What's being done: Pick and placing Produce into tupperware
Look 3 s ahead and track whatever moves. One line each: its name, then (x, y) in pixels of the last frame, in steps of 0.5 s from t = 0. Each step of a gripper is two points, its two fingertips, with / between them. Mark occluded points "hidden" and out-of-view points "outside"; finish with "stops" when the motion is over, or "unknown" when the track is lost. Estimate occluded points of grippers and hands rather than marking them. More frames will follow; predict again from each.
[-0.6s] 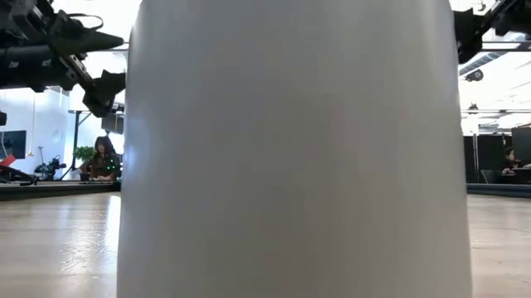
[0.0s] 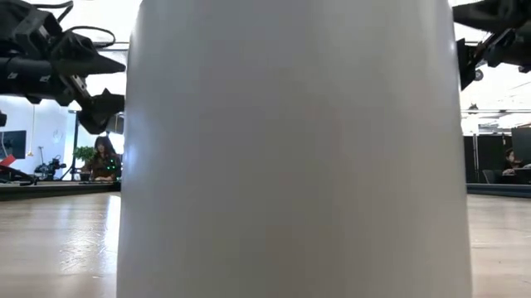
left black gripper: (126, 68)/(143, 101) (129, 81)/(142, 111) (131, 87)/(141, 116) stops
right black gripper: (437, 13)/(427, 51) (435, 33)/(429, 64) (434, 40)/(430, 69) stops

